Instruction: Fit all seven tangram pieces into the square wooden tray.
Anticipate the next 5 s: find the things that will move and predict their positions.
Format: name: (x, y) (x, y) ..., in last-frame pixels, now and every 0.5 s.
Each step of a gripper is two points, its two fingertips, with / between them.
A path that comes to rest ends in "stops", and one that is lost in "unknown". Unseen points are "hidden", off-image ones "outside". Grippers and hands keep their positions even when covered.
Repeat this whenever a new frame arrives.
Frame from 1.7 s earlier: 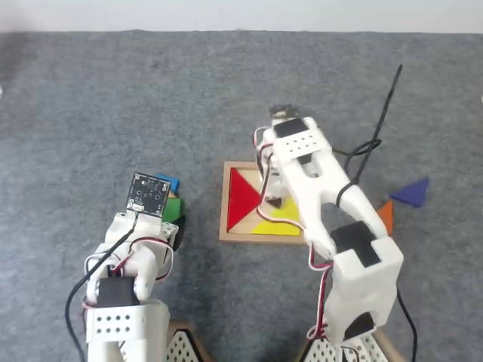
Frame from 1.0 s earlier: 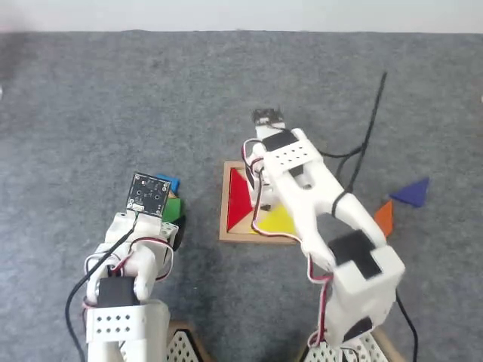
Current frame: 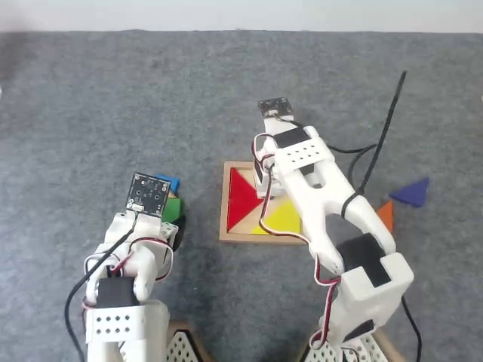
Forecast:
square wooden tray: (265, 202) (265, 202) (265, 202) (265, 202) (265, 202) (265, 202) (266, 203) (266, 216) (273, 230) (278, 241) (278, 241)
large red triangle: (241, 199) (241, 199) (241, 199) (241, 199) (241, 199) (241, 199) (242, 200) (244, 216) (250, 232) (255, 245) (255, 245)
large yellow triangle: (284, 219) (274, 218) (264, 217) (275, 212) (284, 219) (284, 219) (285, 219) (291, 230) (297, 241) (302, 250) (302, 249)
right gripper: (277, 194)/(285, 192) (267, 192)/(274, 190) (256, 190)/(264, 187) (276, 187)/(284, 186) (288, 174)/(296, 174) (275, 211)/(282, 209) (269, 214)/(277, 212) (279, 220)/(287, 217) (308, 228)/(316, 226) (327, 237)/(335, 236) (308, 250)/(315, 248)

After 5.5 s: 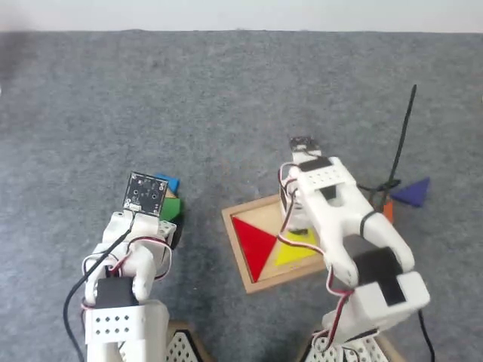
square wooden tray: (277, 240) (276, 239) (276, 239) (276, 239) (277, 238) (277, 237) (283, 214) (282, 190) (275, 181) (275, 180) (267, 169)
large red triangle: (254, 245) (252, 243) (252, 243) (253, 243) (254, 242) (254, 242) (261, 223) (263, 203) (258, 195) (258, 195) (253, 185)
large yellow triangle: (300, 241) (293, 228) (293, 228) (293, 228) (292, 227) (292, 225) (293, 203) (287, 178) (281, 170) (281, 170) (274, 161)
left gripper: (155, 217)/(180, 217) (155, 217)/(180, 217) (195, 217)/(214, 226) (235, 217)/(248, 235) (259, 221)/(272, 239) (283, 225)/(297, 243) (279, 208)/(291, 224) (274, 174)/(287, 188) (266, 159)/(280, 170) (269, 172)/(285, 183) (267, 167)/(283, 178)
right gripper: (302, 234)/(309, 232) (291, 200)/(299, 198) (330, 216)/(338, 215) (369, 232)/(377, 232) (373, 235)/(381, 235) (377, 237)/(385, 237) stops

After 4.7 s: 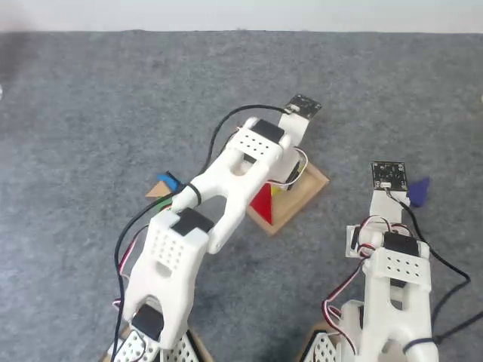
square wooden tray: (275, 179) (264, 166) (262, 169) (252, 186) (239, 206) (226, 226) (226, 226) (226, 226) (229, 223) (245, 216) (261, 203)
large red triangle: (258, 195) (251, 182) (250, 186) (242, 205) (224, 220) (206, 235) (206, 235) (205, 235) (207, 228) (222, 220) (239, 210)
large yellow triangle: (281, 170) (271, 157) (268, 160) (258, 176) (249, 196) (241, 216) (241, 220) (241, 243) (247, 235) (260, 224) (272, 204)
green square: (168, 210) (168, 210) (168, 210) (167, 210) (163, 213) (158, 216) stops
left gripper: (271, 178)/(288, 189) (265, 159)/(281, 169) (258, 152)/(274, 160) (244, 190)/(261, 202) (230, 195)/(248, 208) (217, 201)/(235, 213) (239, 214)/(257, 226) (236, 238)/(253, 253) (244, 231)/(260, 244) (248, 227)/(263, 242) (255, 201)/(269, 214)

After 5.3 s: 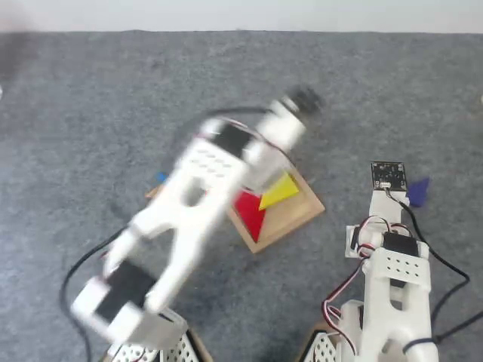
square wooden tray: (266, 200) (266, 200) (266, 200) (266, 200) (266, 200) (266, 200) (266, 200) (254, 205) (246, 208) stops
large red triangle: (247, 209) (247, 209) (247, 209) (247, 209) (247, 209) (246, 209) (246, 209) (233, 209) (224, 209) stops
large yellow triangle: (277, 188) (277, 188) (275, 186) (266, 182) (255, 179) (255, 179) (254, 179) (248, 182) (244, 184) stops
left gripper: (258, 167)/(273, 179) (256, 180)/(272, 193) (254, 188)/(270, 202) (245, 182)/(261, 195) (219, 175)/(237, 185) (189, 178)/(208, 184) (158, 182)/(180, 182) (146, 183)/(169, 182) (132, 185)/(155, 182) (133, 186)/(155, 182) (140, 186)/(162, 182)
right gripper: (377, 237)/(385, 237) (377, 237)/(385, 237) (377, 237)/(385, 237) (377, 237)/(385, 237) (370, 232)/(377, 231) (351, 219)/(358, 218) (332, 207)/(340, 204) (313, 202)/(321, 199) (356, 203)/(364, 202) (387, 207)/(399, 208) (380, 216)/(397, 216)

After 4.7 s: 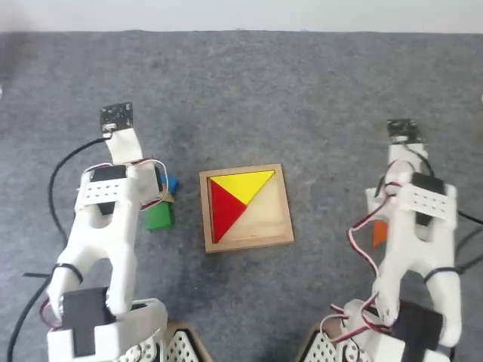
orange parallelogram: (383, 225) (383, 225) (383, 225) (382, 222) (369, 215) (369, 215) (369, 213) (367, 206) (365, 198) (331, 181) (318, 176)
left gripper: (140, 186)/(162, 182) (140, 186)/(162, 182) (140, 186)/(162, 182) (140, 186)/(162, 182) (140, 186)/(162, 182) (141, 186)/(163, 183) (141, 186)/(163, 183) (141, 186)/(163, 183) (141, 186)/(163, 183) (148, 189)/(170, 187) (154, 191)/(176, 190)
right gripper: (386, 209)/(399, 210) (376, 220)/(395, 220) (381, 225)/(402, 227) (388, 229)/(408, 233) (393, 228)/(413, 234) (382, 213)/(403, 217) (366, 200)/(387, 205) (360, 199)/(380, 201) (354, 198)/(374, 198) (322, 185)/(340, 178) (309, 180)/(327, 171)

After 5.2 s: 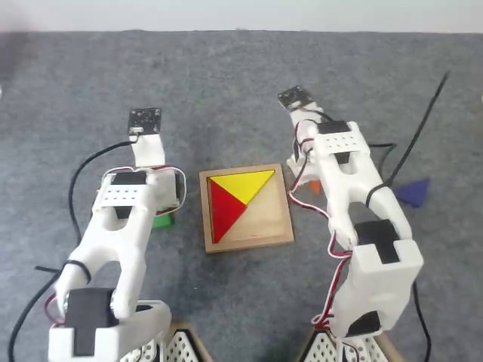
orange parallelogram: (315, 175) (326, 171) (336, 167) stops
right gripper: (306, 179)/(325, 170) (316, 173)/(335, 166) (327, 171)/(346, 165) (327, 171)/(346, 165) (340, 160)/(362, 157) (351, 169)/(372, 167) (353, 170)/(374, 167) (349, 166)/(370, 163) (356, 165)/(377, 163) (340, 159)/(361, 155) (352, 167)/(373, 164)

